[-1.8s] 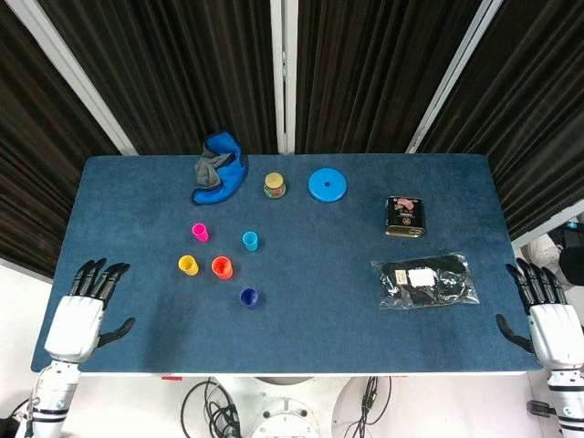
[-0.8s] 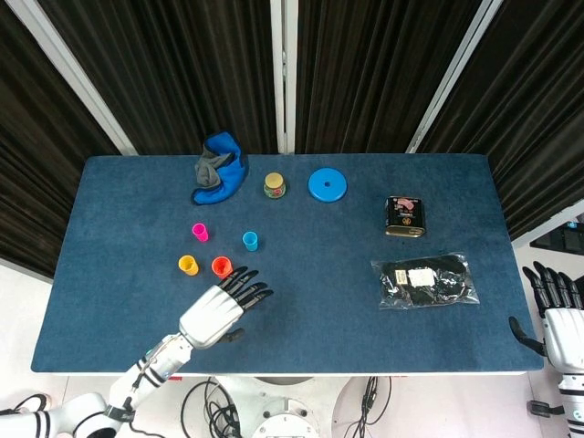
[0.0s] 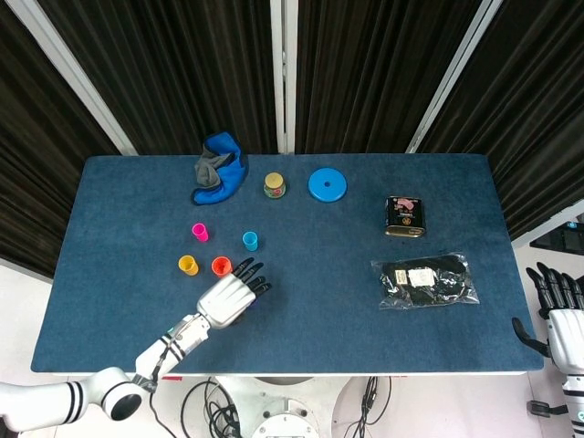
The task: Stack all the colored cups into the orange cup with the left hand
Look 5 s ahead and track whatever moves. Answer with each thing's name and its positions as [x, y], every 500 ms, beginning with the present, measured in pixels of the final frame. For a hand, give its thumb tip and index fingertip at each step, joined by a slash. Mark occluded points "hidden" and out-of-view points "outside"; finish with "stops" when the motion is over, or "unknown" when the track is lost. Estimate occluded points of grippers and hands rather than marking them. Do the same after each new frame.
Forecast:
dark blue cup: [249, 297] [250, 298] [250, 298] [246, 285] [233, 272] [222, 264] stops
left robot hand: [245, 314]/[271, 286] [244, 307]/[262, 291] [245, 306]/[263, 289] [244, 294]/[259, 275] [231, 282]/[245, 260] [221, 275]/[234, 251] [218, 272]/[231, 250] [212, 271]/[228, 243] [196, 272]/[212, 235] [182, 277]/[191, 243] [183, 277]/[189, 249]

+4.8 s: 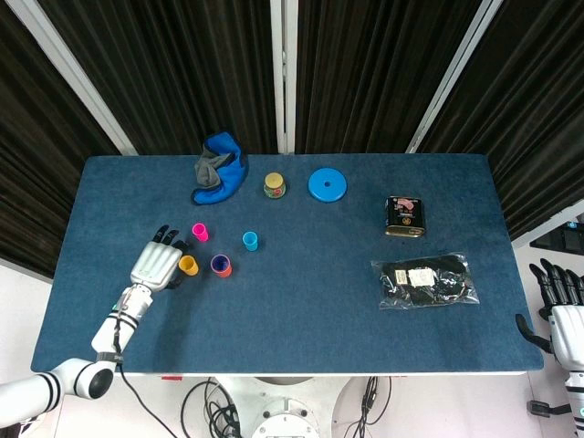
yellow cup: [188, 266] [188, 266] [194, 262] [216, 255] [217, 261] [220, 264] hidden [221, 265] stops
left robot hand: [182, 277]/[189, 248] [185, 276]/[190, 251] [193, 272]/[197, 247] [215, 267]/[220, 242] [215, 272]/[223, 244] [219, 269]/[232, 228] [237, 263]/[253, 220] [247, 256]/[262, 222] [246, 251]/[255, 227] stops

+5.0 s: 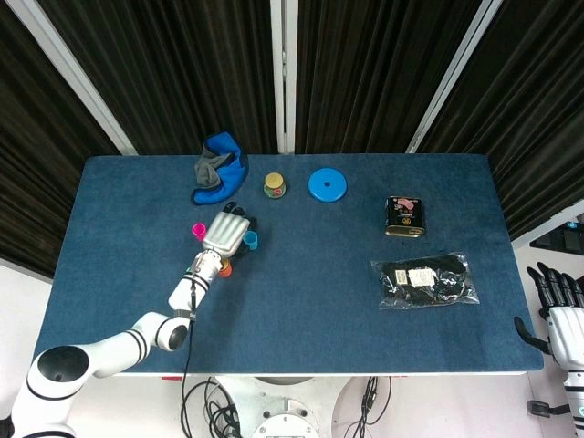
light blue cup: [250, 240] [243, 241] [222, 252] [213, 260] [217, 262] stops
left robot hand: [247, 248]/[255, 225] [241, 250]/[248, 227] [219, 262]/[226, 238] [210, 270]/[216, 247] [210, 266]/[216, 240] [201, 251]/[208, 218] [193, 241]/[198, 209] [193, 240]/[199, 211] [196, 241]/[201, 218] [197, 240]/[201, 220] [201, 238]/[204, 218]

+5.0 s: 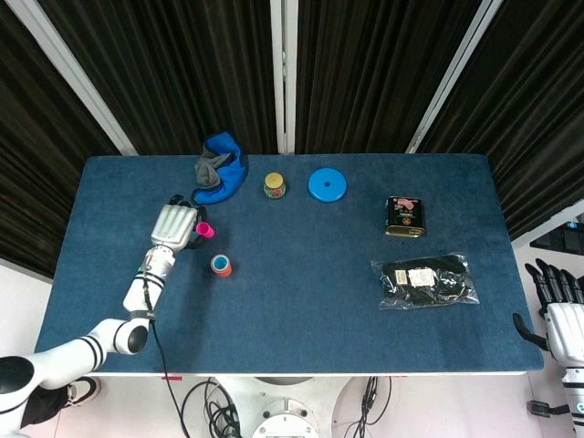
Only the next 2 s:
pink cup: [204, 230] [217, 249] [215, 259] [217, 259] [220, 263]
left robot hand: [201, 238]/[204, 218] [214, 258]/[219, 235] [211, 268]/[217, 245] [212, 269]/[220, 246] [209, 273]/[226, 227]

